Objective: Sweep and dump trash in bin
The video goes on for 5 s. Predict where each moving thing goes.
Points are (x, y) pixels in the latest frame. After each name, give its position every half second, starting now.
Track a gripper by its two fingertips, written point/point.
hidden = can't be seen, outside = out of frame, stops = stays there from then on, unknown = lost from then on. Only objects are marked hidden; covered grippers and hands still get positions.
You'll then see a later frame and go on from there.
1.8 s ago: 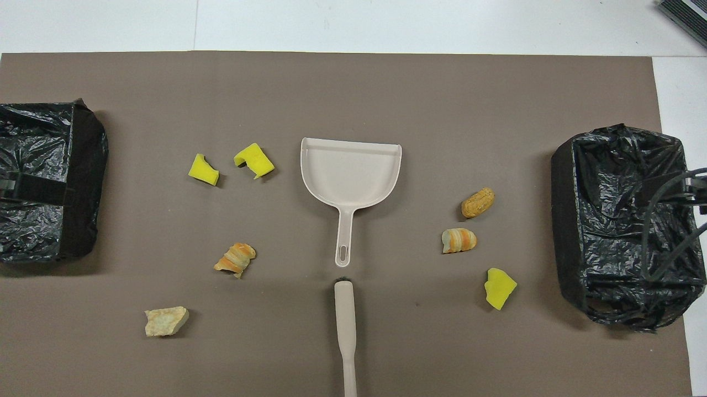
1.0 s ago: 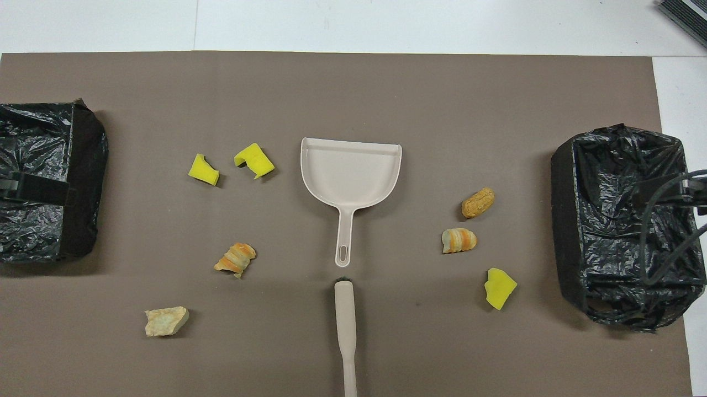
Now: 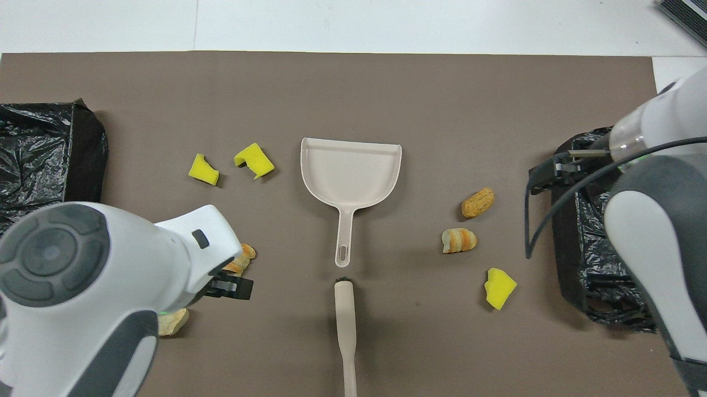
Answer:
beige dustpan: (349, 185) (349, 185) (349, 185) (349, 185) (349, 185) (347, 177) (369, 153) (391, 172) (389, 207) (380, 219) (378, 222)
beige hand brush: (347, 344) (347, 344) (347, 344) (347, 344) (346, 344) (329, 347) (272, 292) (200, 211) (162, 172) (180, 176) (219, 191)
small yellow sponge piece: (203, 170) (203, 170) (203, 170) (203, 170) (203, 170) (203, 170) (203, 170) (203, 170) (205, 170) (210, 171) (246, 188)
notched yellow sponge piece: (254, 160) (254, 160) (254, 160) (254, 160) (254, 160) (254, 160) (254, 160) (254, 160) (254, 160) (254, 160) (272, 163)
robot's left gripper: (236, 286)/(181, 276) (313, 333)/(262, 325) (362, 375)/(317, 371) (370, 379)/(327, 375) (363, 379)/(332, 377) (340, 379)/(328, 378) (281, 322)/(268, 321) (203, 234)/(190, 234) (138, 190)/(125, 189) (166, 201)/(155, 198) (226, 225)/(216, 220)
robot's right gripper: (585, 190)/(531, 188) (466, 194)/(419, 186) (396, 206)/(352, 197) (361, 222)/(319, 217) (363, 234)/(328, 231) (354, 231)/(340, 230) (403, 192)/(390, 199) (460, 174)/(457, 189) (444, 202)/(444, 216) (430, 205)/(431, 220) (431, 205)/(432, 219)

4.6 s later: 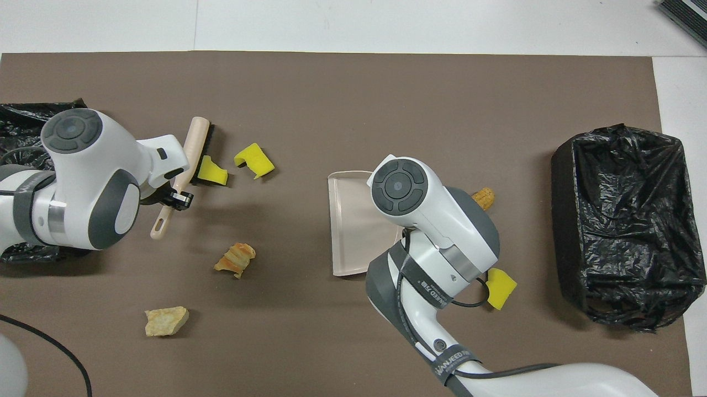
beige dustpan: (378, 222) (378, 222) (378, 222) (376, 223) (369, 228) (359, 240) (351, 250) stops
beige hand brush: (184, 176) (231, 197) (289, 240) (309, 263) (270, 279) (188, 303) (137, 336) (141, 335) (217, 277) (276, 279) (298, 286)
small yellow sponge piece: (211, 171) (258, 193) (317, 233) hidden (312, 232) (302, 245) (294, 258) (294, 259) (294, 259) (317, 261) (339, 265)
notched yellow sponge piece: (254, 160) (279, 164) (326, 187) (336, 191) (321, 199) (310, 211) (299, 223) (299, 224) (299, 224) (321, 222) (332, 222)
orange-striped croissant piece: (235, 259) (235, 259) hidden (235, 259) (235, 259) (235, 259) (235, 259) (235, 259) (267, 238) (294, 224) (308, 222)
pale bread chunk: (166, 321) (166, 321) (166, 321) (166, 321) hidden hidden (166, 320) (168, 318) (245, 262) (293, 248) (318, 247)
robot's left gripper: (179, 204)/(168, 201) (243, 238)/(232, 234) (307, 286)/(296, 283) (314, 287)/(301, 285) (287, 313)/(273, 313) (186, 321)/(172, 326) (139, 366)/(125, 375) (165, 351)/(153, 358) (238, 293)/(227, 298) (289, 302)/(277, 304) (330, 310)/(318, 311)
robot's right gripper: (431, 205)/(432, 219) (430, 205)/(432, 219) (430, 205)/(431, 220) (430, 211)/(430, 225) (426, 213)/(427, 227) (413, 224)/(415, 237) (405, 230)/(407, 243) (405, 230)/(407, 244) (405, 230)/(407, 244) (406, 230)/(408, 244) (413, 232)/(415, 246)

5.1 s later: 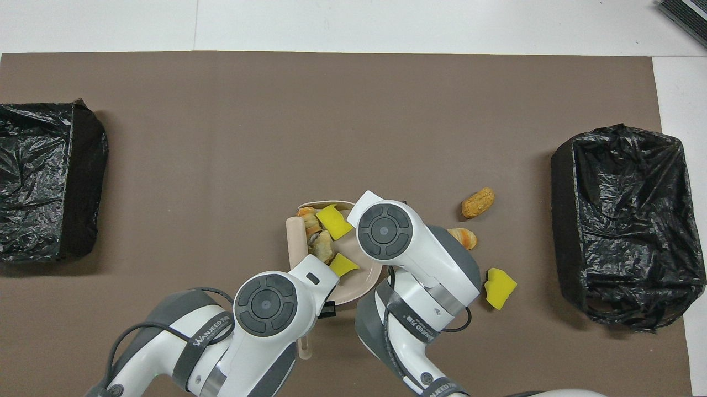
beige dustpan: (351, 250) (356, 250) (373, 242) (432, 210) (501, 188) (591, 188) (663, 199) (680, 226) (691, 233) (691, 226) (629, 195)
beige hand brush: (300, 287) (321, 292) (278, 300) (277, 293) (279, 287) (280, 288) (295, 303) (323, 338) (332, 349) stops
small yellow sponge piece: (342, 266) (361, 269) (376, 264) (433, 235) (501, 217) (592, 218) (664, 227) (649, 252) (627, 258) (631, 253) (631, 253)
notched yellow sponge piece: (334, 222) (352, 226) (375, 217) (435, 183) (507, 160) (601, 161) (676, 174) (664, 206) (633, 217) (621, 218) (622, 218)
orange-striped croissant piece: (309, 222) (327, 221) (346, 215) (402, 179) (471, 153) (563, 153) (638, 166) (633, 192) (606, 209) (592, 228) (592, 228)
pale bread chunk: (321, 247) (341, 250) (353, 246) (409, 215) (477, 193) (570, 194) (643, 203) (629, 225) (604, 214) (598, 190) (598, 190)
robot's left gripper: (333, 309)/(321, 310) (315, 321)/(302, 323) (287, 330)/(273, 332) (290, 316)/(277, 318) (290, 315)/(277, 317) (291, 315)/(278, 317) (309, 345)/(296, 345) (332, 375)/(320, 376) (343, 383)/(331, 385) (350, 384)/(329, 385) (334, 338)/(289, 338)
robot's right gripper: (414, 232)/(416, 246) (414, 232)/(416, 246) (434, 224)/(436, 238) (488, 198)/(489, 214) (595, 168)/(595, 185) outside outside outside outside outside (680, 210)/(669, 223)

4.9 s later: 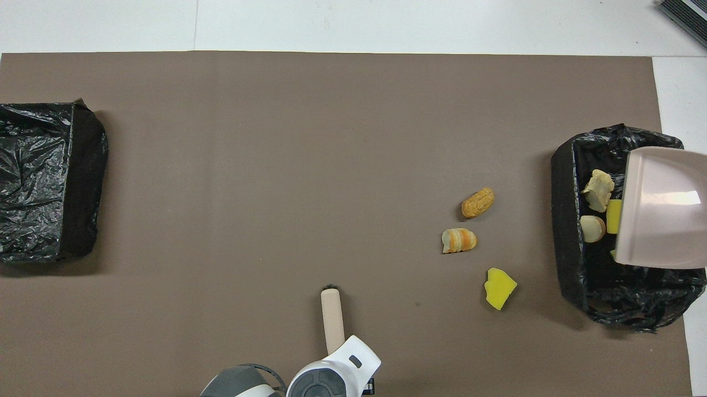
beige dustpan: (675, 208) (520, 162) (422, 175) (357, 185) (331, 183) stops
robot's left gripper: (350, 359)/(307, 359) (275, 278)/(227, 271) (153, 199)/(96, 190) (94, 183)/(30, 171) (97, 187)/(33, 174) (94, 189)/(30, 176) (109, 195)/(45, 179) (233, 208)/(178, 198) (319, 224)/(274, 221) (353, 228)/(312, 228) (338, 227)/(319, 227)
robot's right gripper: outside (575, 217)/(562, 225) (454, 237)/(439, 241) (368, 238)/(354, 240) (341, 236)/(327, 236) (351, 232)/(315, 233) (368, 276)/(320, 278) (370, 356)/(323, 360) (367, 389)/(322, 391) outside (342, 395)/(329, 395)

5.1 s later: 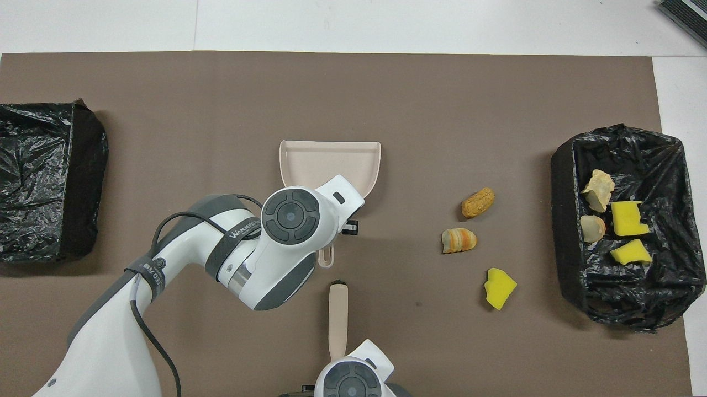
beige dustpan: (329, 186) (320, 180) (300, 186) (303, 207) (326, 227) stops
beige hand brush: (337, 348) (385, 337) (451, 316) (527, 303) (534, 336) (509, 324) (454, 277) (451, 242) (501, 229) (524, 238) (477, 252)
golden-brown nugget: (477, 203) (477, 203) (477, 203) (477, 203) (477, 203) (477, 203) (477, 203) hidden (477, 203) (477, 203) (444, 206)
orange-striped bread roll: (458, 239) (458, 239) (458, 239) (458, 239) (458, 239) (453, 236) (438, 225) (426, 217) (422, 214) (422, 214) (402, 208)
yellow sponge wedge: (499, 288) (499, 288) (499, 288) (499, 288) (499, 288) (481, 279) (431, 252) (413, 239) (407, 235) (407, 235) (395, 239)
robot's left gripper: (333, 225)/(319, 224) (303, 222)/(291, 216) (257, 223)/(248, 212) (263, 232)/(258, 219) (282, 243)/(279, 229) (284, 243)/(283, 229) (283, 246)/(281, 232) (282, 249)/(280, 235) stops
robot's right gripper: (342, 394)/(330, 394) (394, 383)/(382, 381) (476, 348)/(462, 346) (529, 348)/(515, 344) (535, 384)/(522, 379) (490, 359)/(478, 355) (438, 314)/(426, 309) (419, 276)/(407, 271) (518, 265)/(504, 264) (533, 286)/(521, 287) (463, 290)/(451, 291)

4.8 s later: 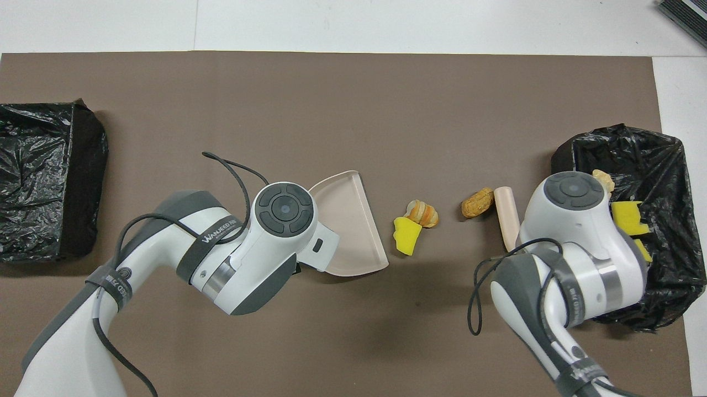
beige dustpan: (330, 230) (330, 230) (330, 230) (328, 232) (312, 226) (234, 211) (120, 189) (38, 164) (4, 161) (2, 164) hidden
beige hand brush: (516, 250) (428, 254) (374, 256) (387, 251) (430, 242) (455, 235) (405, 273) (355, 321) (334, 345) (329, 347) (328, 347)
golden-brown nugget: (477, 203) (403, 209) (346, 224) (326, 232) (308, 226) (228, 211) (114, 191) hidden hidden hidden (35, 179)
orange-striped bread roll: (422, 214) (376, 201) (342, 197) (335, 199) (324, 194) (254, 177) (143, 155) (45, 129) hidden hidden (52, 154)
yellow sponge wedge: (407, 235) (380, 245) (351, 255) (338, 259) (318, 255) (237, 244) (126, 226) (38, 208) hidden hidden (20, 215)
robot's left gripper: (284, 250)/(280, 237) (283, 253)/(279, 240) (283, 253)/(278, 240) (281, 252)/(277, 238) (263, 240)/(261, 226) (176, 224)/(176, 209) (46, 206)/(45, 190) outside outside outside outside
robot's right gripper: (495, 289)/(483, 290) (422, 292)/(411, 292) (377, 296)/(366, 297) (389, 296)/(377, 297) (445, 288)/(432, 290) (481, 277)/(468, 278) (432, 310)/(418, 313) (369, 373)/(357, 374) (340, 392)/(327, 394) (348, 394)/outside (383, 322)/(337, 318)

